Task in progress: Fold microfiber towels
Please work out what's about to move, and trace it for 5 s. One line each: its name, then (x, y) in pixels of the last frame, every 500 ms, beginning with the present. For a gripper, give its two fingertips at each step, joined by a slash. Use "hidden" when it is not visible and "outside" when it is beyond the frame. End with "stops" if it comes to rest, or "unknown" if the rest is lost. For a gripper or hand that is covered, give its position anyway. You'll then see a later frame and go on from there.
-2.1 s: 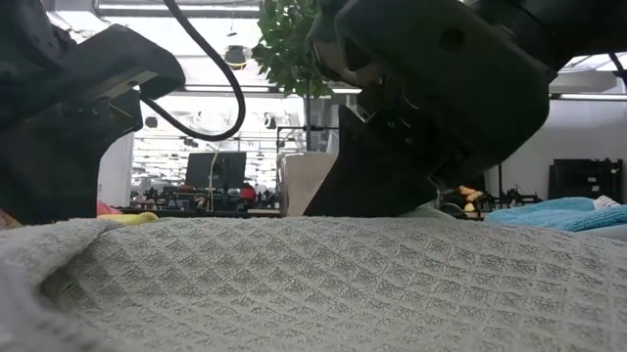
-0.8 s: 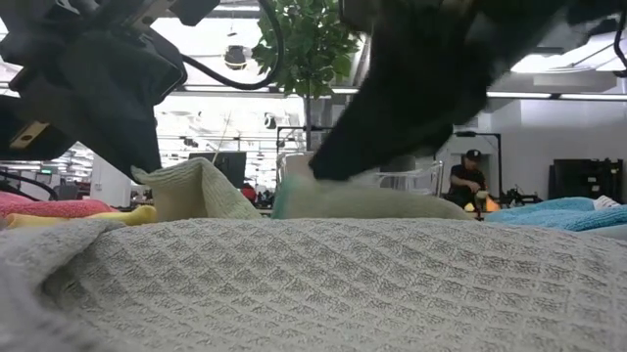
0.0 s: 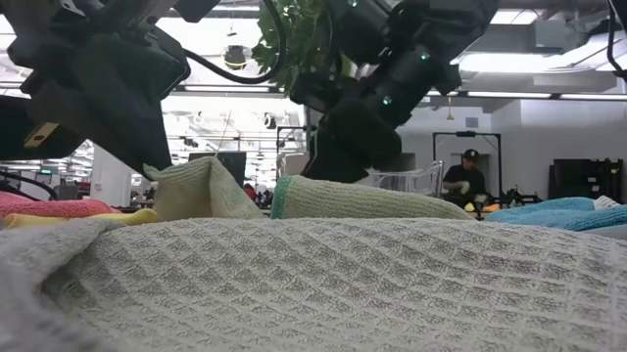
robot's left gripper: (167, 167)/(167, 167) (173, 166)/(173, 166) (175, 165)/(176, 165) (175, 165)/(175, 165) (175, 166)/(175, 165) (175, 166)/(175, 165) (173, 168)/(173, 168) (172, 168)/(172, 168) (172, 169)/(172, 168) (158, 170)/(159, 170) (83, 175)/(83, 174)
robot's right gripper: (288, 206)/(288, 202) (272, 227)/(271, 221) (264, 195)/(264, 192) (267, 219)/(267, 215) (271, 234)/(271, 231) (283, 224)/(282, 223) (292, 228)/(292, 227) (301, 225)/(300, 225) (311, 231)/(311, 231) (313, 221)/(313, 221) (299, 205)/(299, 205)

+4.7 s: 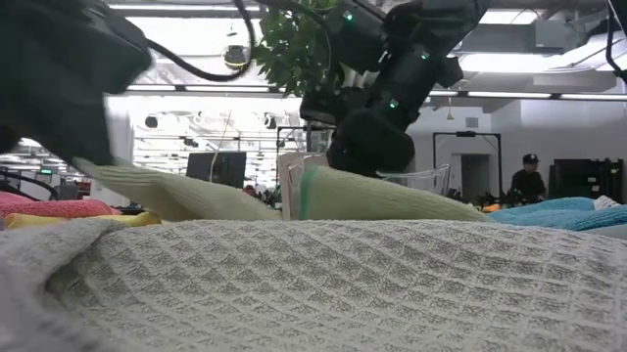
light green microfiber towel: (292, 205) (279, 209) (279, 209) (279, 209) (279, 209) (277, 212) (269, 220) stops
robot's left gripper: (111, 162)/(111, 162) (98, 174)/(99, 173) (100, 173)/(101, 172) (100, 173)/(101, 172) (107, 171)/(108, 170) (98, 172)/(98, 172) (97, 172)/(97, 172) (101, 172)/(101, 171) (91, 174)/(92, 174) stops
robot's right gripper: (316, 217)/(316, 216) (293, 200)/(293, 200) (294, 207)/(293, 206) (301, 152)/(303, 157) (323, 104)/(325, 120) (285, 172)/(291, 181) (298, 231)/(303, 236) (299, 82)/(304, 96) (315, 254)/(322, 259) (319, 92)/(325, 99) (346, 202)/(349, 203)

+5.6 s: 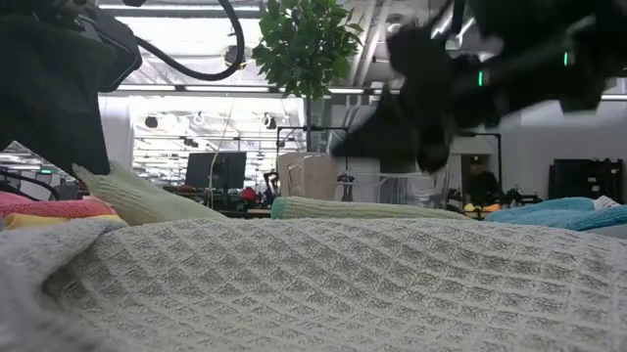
light green microfiber towel: (269, 215) (272, 210) (266, 210) (255, 185) (269, 171) (279, 170) (299, 173) (304, 176) (309, 178) stops
robot's left gripper: (99, 167)/(100, 167) (118, 137)/(118, 136) (123, 126)/(123, 125) (178, 62)/(179, 61) (278, 43)/(279, 42) (313, 50)/(313, 49) (361, 62)/(362, 62) (398, 81)/(398, 80) (395, 91)/(396, 90) (394, 92)/(395, 91) (387, 94)/(387, 93)
robot's right gripper: (330, 159)/(333, 163) (354, 116)/(355, 126) (311, 207)/(315, 213) (313, 238)/(317, 243) (316, 241)/(320, 246) (307, 237)/(312, 242) (308, 238)/(312, 243) (309, 236)/(312, 241) (298, 226)/(303, 233) (318, 201)/(324, 216) (490, 154)/(472, 169)

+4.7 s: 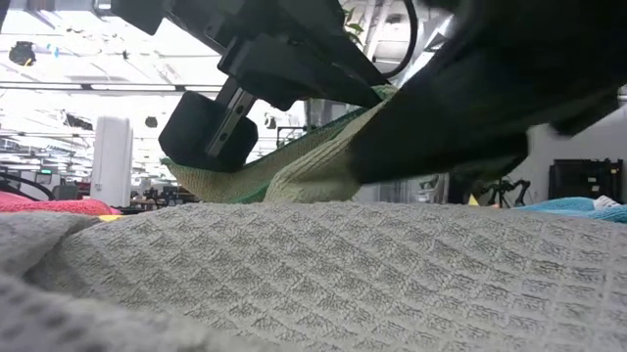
light green microfiber towel: (310, 178) (312, 178) (313, 178) (314, 176) (315, 174) (316, 175) (318, 177) (319, 178) (320, 178) (322, 178) (329, 177)
robot's left gripper: (393, 92)/(394, 91) (389, 99)/(389, 99) (389, 100)/(389, 100) (390, 88)/(391, 87) (396, 77)/(397, 76) (387, 93)/(405, 64) (401, 30)/outside outside (111, 174)/(162, 124) (158, 244)/(217, 186) (195, 234)/(248, 173)
robot's right gripper: (354, 160)/(353, 178) (506, 151)/(487, 166) (430, 195)/(427, 200) (423, 211)/(422, 213) (433, 237)/(430, 236) (428, 236)/(427, 235) (429, 238)/(427, 236) (430, 53)/(425, 73) (390, 41)/(389, 58) (392, 41)/(391, 58) (394, 44)/(393, 61)

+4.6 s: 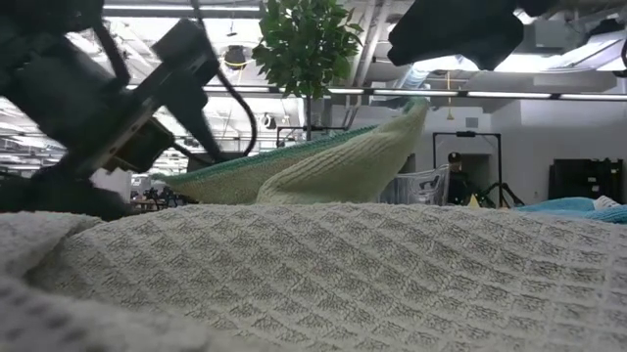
light green microfiber towel: (322, 178) (330, 177) (338, 175) (347, 174) (360, 176) (364, 176) (366, 178) (368, 183) (372, 178) (404, 174) (394, 177)
robot's left gripper: (179, 244)/(235, 184) (197, 232)/(249, 171) (252, 163)/(271, 139) (335, 98)/(335, 97) (366, 96)/(366, 96) (364, 104)/(364, 103) (365, 102)/(365, 102) stops
robot's right gripper: (393, 43)/(392, 60) (394, 44)/(393, 60) (416, 60)/(414, 76) (470, 55)/(461, 74) (437, 87)/(434, 110) (442, 103)/(439, 132) (433, 115)/(435, 144) (426, 139)/(430, 167) (440, 164)/(440, 167) (504, 140)/(503, 143) (476, 146)/(474, 159)

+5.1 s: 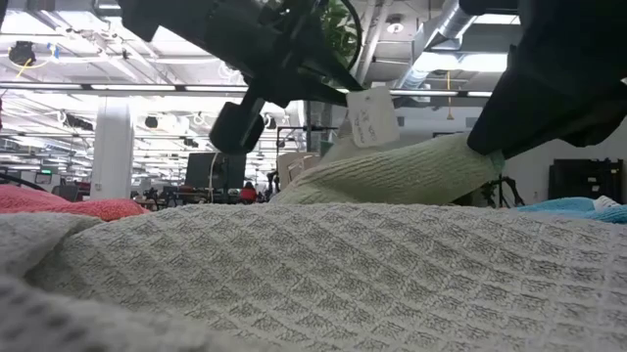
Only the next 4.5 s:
light green microfiber towel: (390, 178) (392, 183) (393, 188) (390, 192) (388, 197) (385, 206) (386, 211) (389, 214) (419, 205) (418, 213)
robot's left gripper: (367, 102)/(369, 98) (367, 111)/(383, 81) (319, 123)/(346, 81) (311, 127)/(334, 92) (343, 192)/(367, 155) (322, 217)/(347, 186) (384, 127)/(404, 84) (350, 273)/(381, 245) (343, 292)/(375, 268) (354, 281)/(388, 250)
robot's right gripper: (478, 147)/(476, 161) (541, 173)/(533, 186) (482, 31)/(478, 54) (471, 194)/(470, 202) (484, 228)/(485, 235) (370, 113)/(378, 125) (418, 271)/(423, 274) (428, 279)/(430, 280) (417, 93)/(418, 95) (402, 169)/(403, 170)

